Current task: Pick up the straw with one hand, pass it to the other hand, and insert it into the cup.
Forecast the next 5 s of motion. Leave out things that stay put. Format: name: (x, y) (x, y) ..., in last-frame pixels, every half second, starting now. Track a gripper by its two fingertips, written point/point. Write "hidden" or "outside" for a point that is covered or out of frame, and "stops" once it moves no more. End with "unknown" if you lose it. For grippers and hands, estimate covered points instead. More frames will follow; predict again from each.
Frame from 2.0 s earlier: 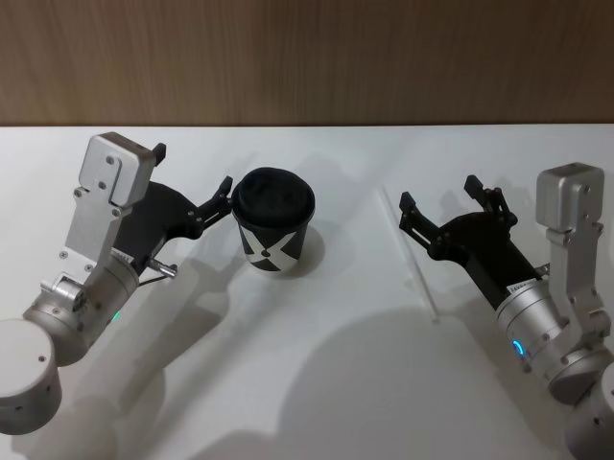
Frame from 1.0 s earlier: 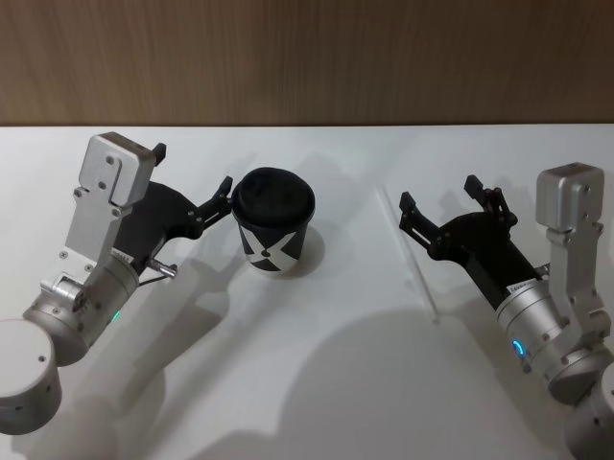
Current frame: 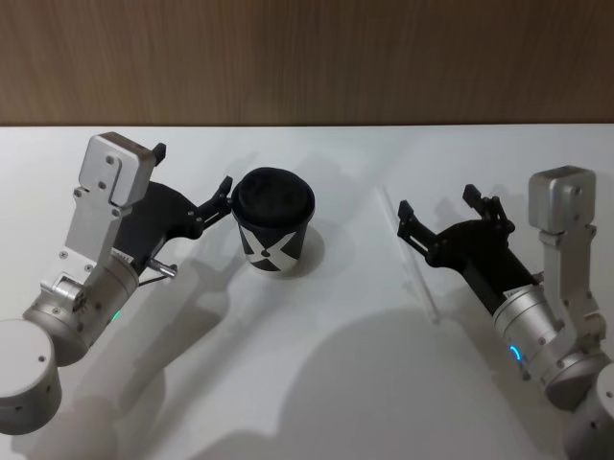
white straw: (407, 253) (407, 253) (407, 253) (407, 253) (407, 253) (406, 253) (399, 252) (393, 251) (393, 221) (398, 172) (402, 124)
right gripper: (404, 204)/(469, 188) (390, 237)/(454, 222) (387, 257)/(448, 243) (389, 265)/(450, 251) (389, 271)/(449, 256) (392, 274)/(448, 259) (400, 276)/(436, 266) (407, 278)/(424, 273) (415, 254)/(424, 251) (423, 212)/(433, 209) (431, 171)/(441, 167)

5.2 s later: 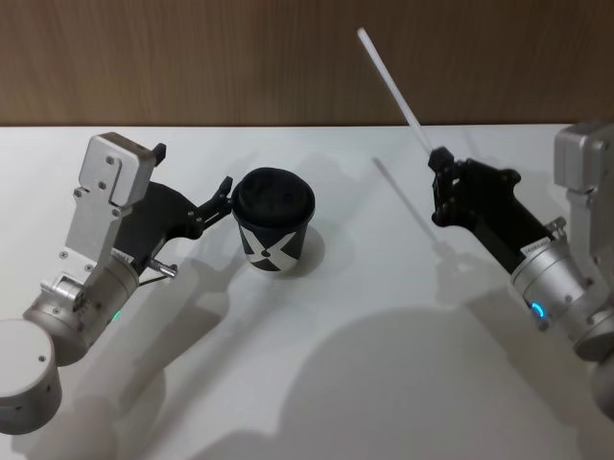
white straw: (404, 104) (373, 55) (329, 26) (281, 16) (258, 7) (248, 4) stops
left gripper: (161, 147)/(228, 179) (161, 147)/(228, 179) (161, 147)/(228, 179) (161, 147)/(228, 179) (159, 140)/(228, 173) (151, 94)/(223, 129) (129, 38)/(203, 59) (111, 0)/(181, 2) (135, 0)/(186, 0) (179, 0)/(206, 0) (204, 0)/(219, 0)
right gripper: (435, 154)/(444, 150) (408, 108)/(418, 101) (365, 78)/(375, 68) (313, 58)/(323, 47) (286, 48)/(297, 35) (276, 42)/(286, 30) stops

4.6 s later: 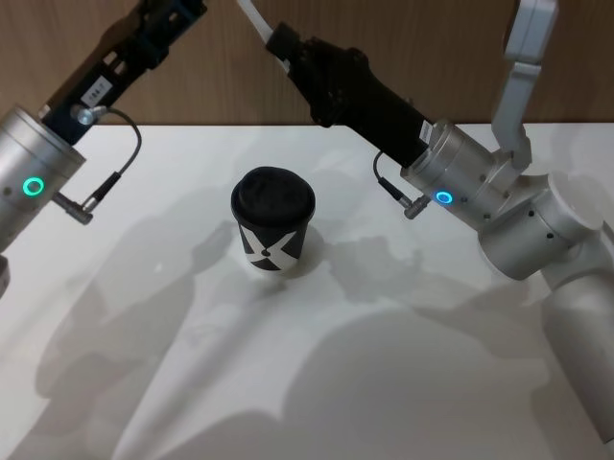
white straw: (245, 3) (245, 3) (245, 3) (245, 3) (244, 3) (241, 2) (238, 16) (235, 40) (234, 61) (239, 69) (244, 78)
left gripper: (188, 0)/(210, 0) (208, 0)/(222, 0) (220, 0)/(232, 0) (220, 0)/(228, 0) (218, 0)/(224, 0) (215, 0)/(220, 0) (211, 0)/(218, 0) (207, 0)/(216, 0) (206, 2)/(217, 3) (222, 10)/(233, 15) (238, 18)/(248, 28)
right gripper: (272, 40)/(282, 28) (272, 40)/(282, 28) (272, 40)/(282, 28) (272, 40)/(282, 28) (272, 40)/(282, 28) (267, 40)/(280, 24) (265, 44)/(285, 20) (268, 51)/(296, 18) (274, 58)/(309, 19) (295, 68)/(331, 30) (316, 77)/(353, 42)

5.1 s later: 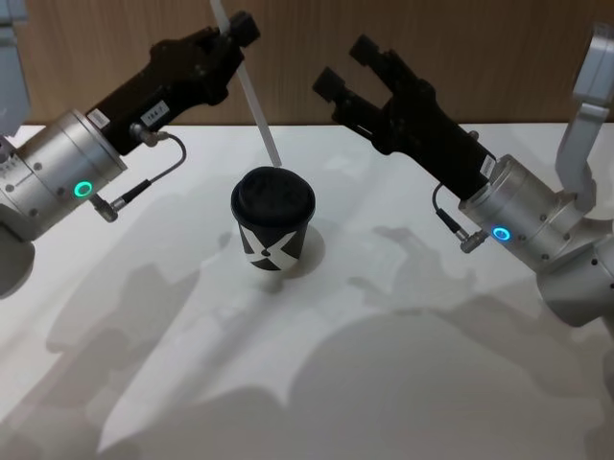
white straw: (245, 80) (257, 83) (263, 86) (267, 89) (272, 92) (272, 95) (272, 96) (275, 104) (283, 136) (291, 174) (293, 174)
left gripper: (241, 20)/(251, 31) (258, 35)/(269, 45) (267, 45)/(277, 55) (273, 54)/(283, 64) (280, 63)/(289, 73) (282, 71)/(290, 81) (282, 73)/(291, 83) (284, 82)/(293, 92) (284, 91)/(299, 102) (273, 96)/(303, 110) (257, 102)/(295, 120)
right gripper: (320, 79)/(357, 44) (323, 81)/(359, 46) (324, 81)/(360, 46) (324, 81)/(360, 46) (324, 81)/(361, 46) (324, 81)/(361, 46) (324, 81)/(361, 46) (324, 81)/(361, 46) (324, 81)/(361, 46) (325, 93)/(362, 59) (326, 123)/(365, 91)

